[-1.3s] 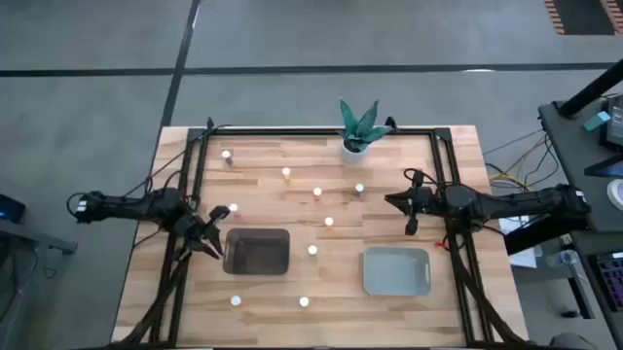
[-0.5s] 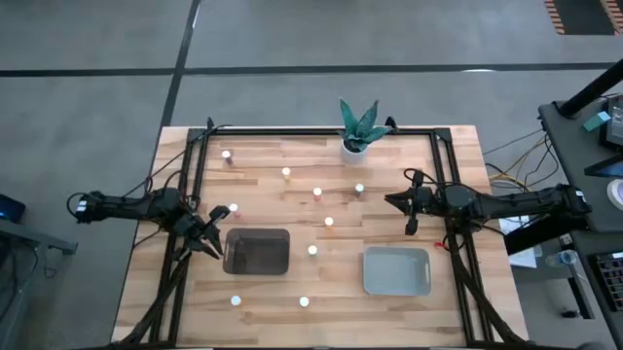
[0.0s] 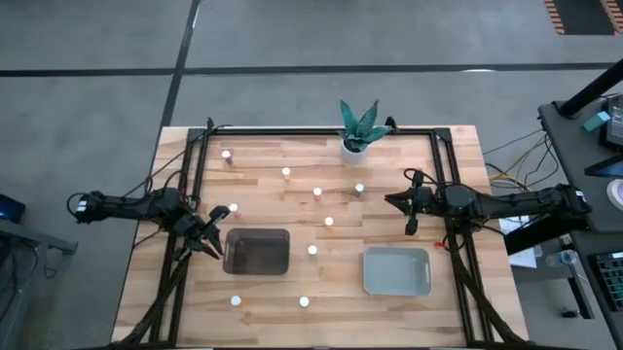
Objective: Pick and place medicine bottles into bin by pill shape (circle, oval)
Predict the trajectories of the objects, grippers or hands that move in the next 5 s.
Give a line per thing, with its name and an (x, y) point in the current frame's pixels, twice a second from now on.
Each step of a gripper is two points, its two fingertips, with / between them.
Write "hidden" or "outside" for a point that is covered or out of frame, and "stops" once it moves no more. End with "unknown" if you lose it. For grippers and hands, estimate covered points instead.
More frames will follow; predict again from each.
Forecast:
robot's left gripper: (224, 257)/(221, 260) (224, 257)/(221, 260) (224, 257)/(221, 260) (224, 257)/(221, 260) (203, 247)/(201, 250) (171, 239)/(169, 242) (206, 198)/(205, 201) (251, 185)/(251, 186) (246, 196)/(248, 197) (232, 201)/(234, 201) (232, 203)/(235, 204)
robot's right gripper: (384, 199)/(384, 198) (384, 199)/(384, 198) (384, 199)/(384, 198) (383, 199)/(383, 198) (386, 189)/(386, 188) (389, 181)/(389, 180) stops

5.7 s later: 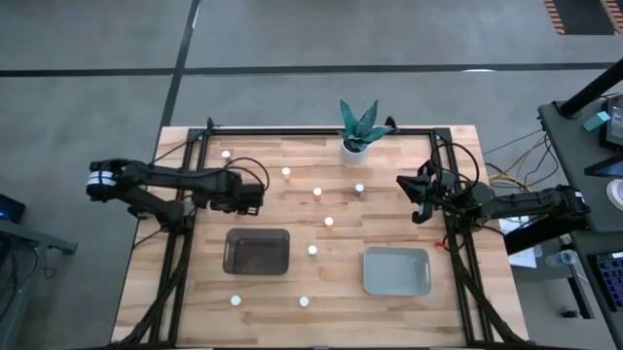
robot's left gripper: (227, 205)/(238, 207) (227, 204)/(238, 207) (231, 204)/(237, 206) (231, 204)/(237, 206) (230, 204)/(241, 206) (233, 207)/(241, 209) (236, 205)/(242, 207) (256, 207)/(260, 210) (254, 247)/(256, 252) (251, 243)/(253, 248) (246, 242)/(249, 246)

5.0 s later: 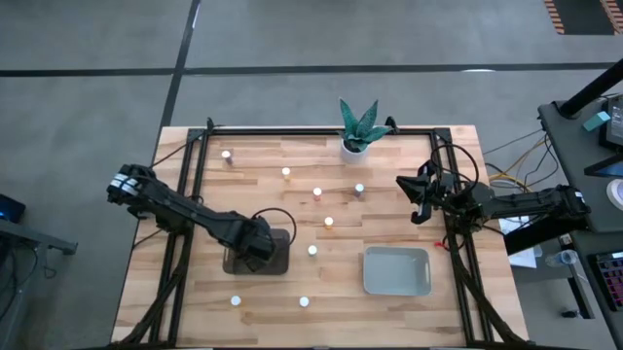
robot's left gripper: (246, 242)/(249, 246) (248, 241)/(251, 246) (249, 241)/(252, 246) (247, 239)/(252, 247) (243, 237)/(248, 246) (266, 227)/(268, 240) (306, 224)/(303, 238) (275, 189)/(277, 203) (256, 185)/(259, 198) stops
robot's right gripper: (392, 182)/(392, 181) (392, 182)/(392, 181) (392, 182)/(392, 181) (392, 182)/(392, 181) (392, 182)/(392, 181) (392, 182)/(392, 181) (385, 188)/(385, 187) (359, 187)/(359, 186) (325, 190)/(325, 188) (303, 196)/(304, 195) (312, 188)/(313, 187)

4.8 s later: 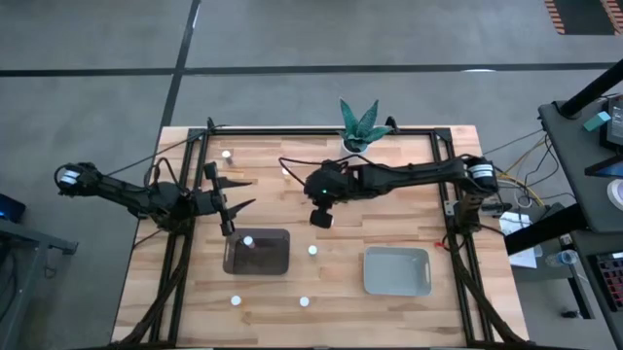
orange bottle with white cap: (329, 224) (329, 224) hidden hidden hidden hidden hidden (306, 226) (297, 227) (282, 228) (274, 228)
robot's right gripper: (309, 194)/(310, 193) (313, 188)/(314, 186) (322, 214)/(322, 201) (328, 222)/(328, 208) (326, 224)/(327, 211) (325, 226)/(325, 213) (326, 224)/(327, 218) (313, 228)/(313, 222) (296, 227)/(296, 222) (280, 229)/(280, 223) (270, 233)/(269, 227)

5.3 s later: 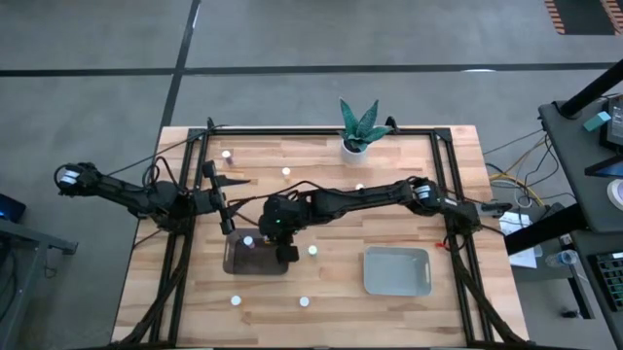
robot's left gripper: (250, 182)/(254, 196) (250, 182)/(254, 196) (250, 182)/(254, 195) (250, 182)/(254, 195) (250, 182)/(254, 195) (250, 182)/(254, 195) (250, 182)/(254, 195) (250, 181)/(254, 195) (250, 182)/(254, 195) (252, 180)/(256, 194) (252, 164)/(259, 173)
robot's right gripper: (267, 238)/(267, 232) (267, 240)/(266, 234) (265, 245)/(265, 239) (268, 248)/(267, 243) (275, 248)/(274, 242) (274, 248)/(273, 240) (275, 246)/(274, 238) (294, 243)/(293, 236) (323, 245)/(322, 240) (334, 245)/(334, 241) (349, 237)/(348, 233)

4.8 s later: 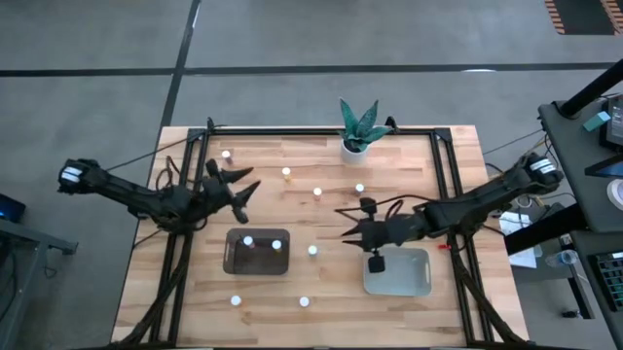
purple bottle with white cap: (228, 157) (228, 157) hidden (228, 157) (228, 157) (228, 157) (228, 157) (229, 158) (231, 160) (233, 161) (261, 172)
robot's left gripper: (254, 169)/(260, 180) (254, 155)/(263, 163) (261, 152)/(269, 159) (233, 155)/(242, 161) (220, 148)/(229, 153) (220, 148)/(229, 152) (220, 149)/(229, 153) (222, 151)/(230, 156) (223, 154)/(228, 156) (224, 154)/(229, 156) (252, 164)/(256, 168)
robot's right gripper: (342, 240)/(342, 236) (355, 234)/(355, 230) (362, 230)/(361, 226) stops

